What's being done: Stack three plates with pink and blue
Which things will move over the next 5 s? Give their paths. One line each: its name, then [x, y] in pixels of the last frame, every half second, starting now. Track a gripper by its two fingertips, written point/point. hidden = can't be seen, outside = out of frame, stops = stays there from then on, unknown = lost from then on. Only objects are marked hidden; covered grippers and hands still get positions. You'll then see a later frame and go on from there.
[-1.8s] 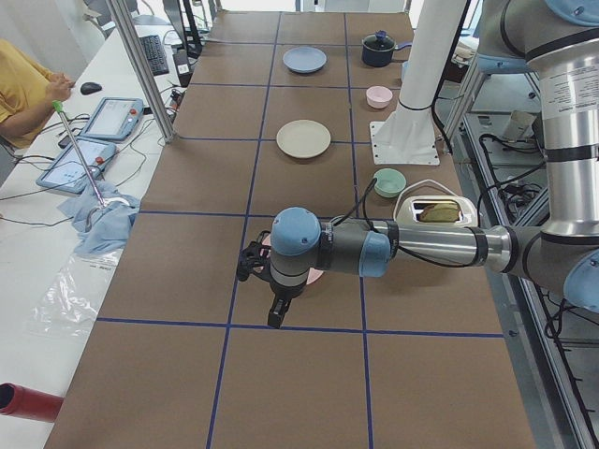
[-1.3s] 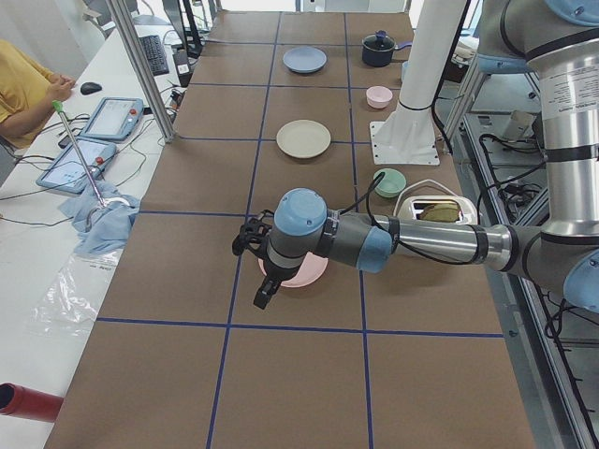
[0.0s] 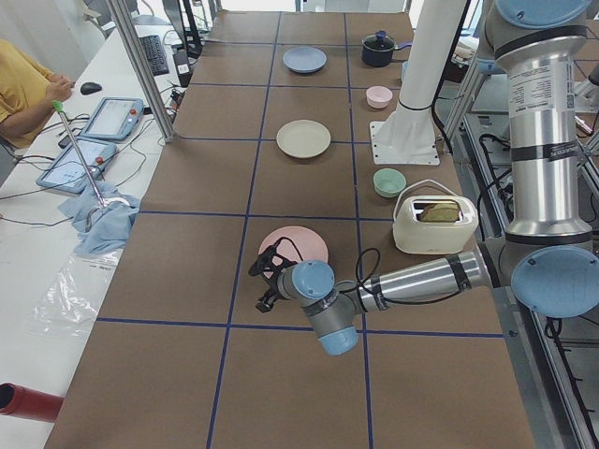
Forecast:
pink plate: [293, 256] [293, 256] [294, 255] [297, 252] [299, 230] [290, 175] [292, 145] [299, 127] [301, 131] [302, 135] [303, 138]
left gripper: [261, 311]/[259, 303] [277, 306]/[273, 299] [284, 302]/[281, 296] [288, 297]/[285, 291] [287, 273]/[285, 268] [282, 214]/[280, 210] [288, 178]/[286, 174] [298, 153]/[296, 149] [299, 155]/[297, 151] [299, 157]/[297, 152] [296, 161]/[294, 156]

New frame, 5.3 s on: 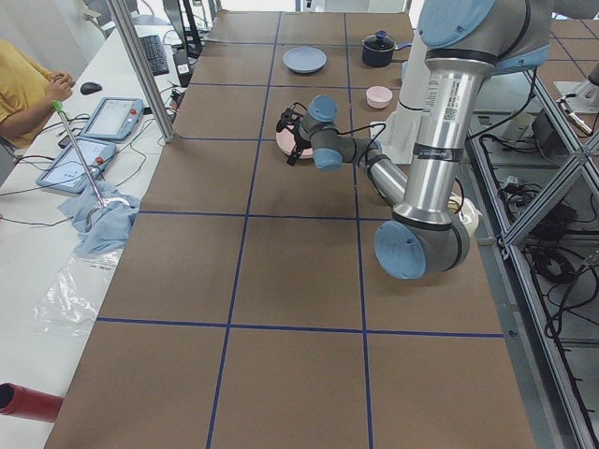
blue plate: [304, 60] [304, 60] [304, 60] [304, 60] [301, 60] [296, 59] [291, 61] [292, 83] [295, 106] [300, 125] [302, 132]
left gripper: [291, 166]/[289, 161] [289, 170]/[287, 166] [286, 175]/[285, 171] [286, 175]/[285, 171] [275, 185]/[273, 181] [258, 201]/[254, 196] [242, 219]/[239, 213] [251, 252]/[247, 245] [256, 272]/[253, 265] stops
right gripper: outside outside [310, 46]/[311, 42] [310, 49]/[311, 46] [306, 50]/[307, 47] [300, 50]/[301, 47] [294, 51]/[295, 49] [296, 71]/[297, 68] [300, 91]/[301, 88] [303, 106]/[304, 103] [297, 107]/[298, 104]

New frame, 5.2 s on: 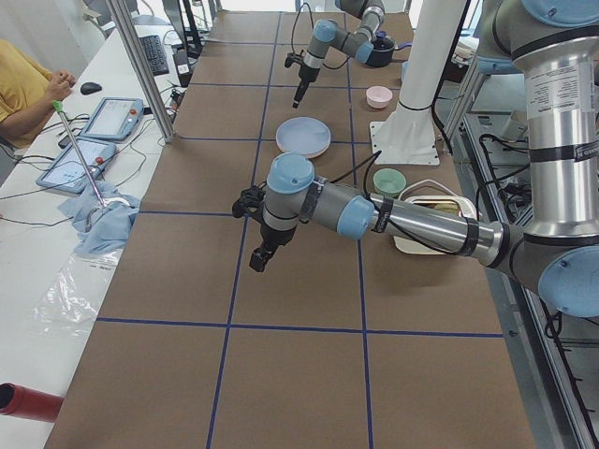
left gripper: [256, 272]/[254, 266] [262, 299]/[262, 292] [268, 316]/[268, 308] [272, 327]/[273, 319] [277, 337]/[278, 330] [279, 341]/[280, 334] [281, 343]/[282, 335] stops
right gripper: [294, 108]/[296, 104] [275, 64]/[276, 61] outside outside outside outside outside outside outside outside outside

